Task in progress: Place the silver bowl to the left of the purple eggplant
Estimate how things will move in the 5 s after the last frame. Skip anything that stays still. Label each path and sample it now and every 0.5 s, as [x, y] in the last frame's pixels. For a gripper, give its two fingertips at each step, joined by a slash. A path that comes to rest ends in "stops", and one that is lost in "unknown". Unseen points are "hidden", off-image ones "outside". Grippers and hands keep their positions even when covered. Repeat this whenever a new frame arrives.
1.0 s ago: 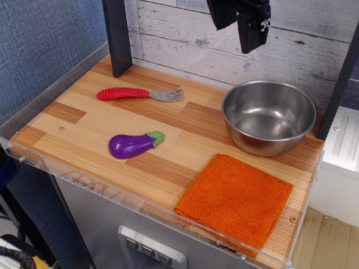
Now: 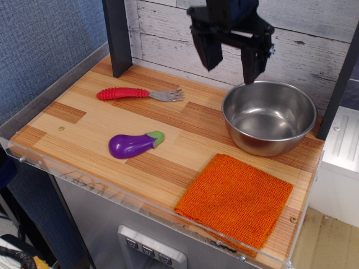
silver bowl: [269, 118] [269, 118] [269, 118] [269, 118] [271, 121] [272, 129] [272, 124] [261, 113] [209, 88] [149, 88] [121, 99]
black robot gripper: [209, 71]/[248, 84] [204, 92]/[244, 103] [198, 113]/[239, 121] [197, 120]/[238, 126] [211, 122]/[234, 125] [218, 126]/[229, 127] [221, 112]/[230, 114] [213, 93]/[222, 96] [163, 67]/[170, 71] [104, 71]/[112, 74] [77, 83]/[86, 87]

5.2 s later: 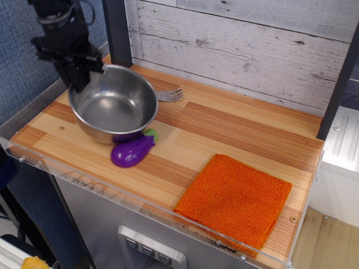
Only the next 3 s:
silver bowl: [113, 104] [107, 111] [102, 115] stops
black robot gripper: [70, 89]/[79, 92] [65, 105]/[73, 108] [58, 118]/[75, 121] [53, 123]/[86, 125] [55, 100]/[91, 105] [61, 68]/[99, 73] [64, 49]/[104, 54]

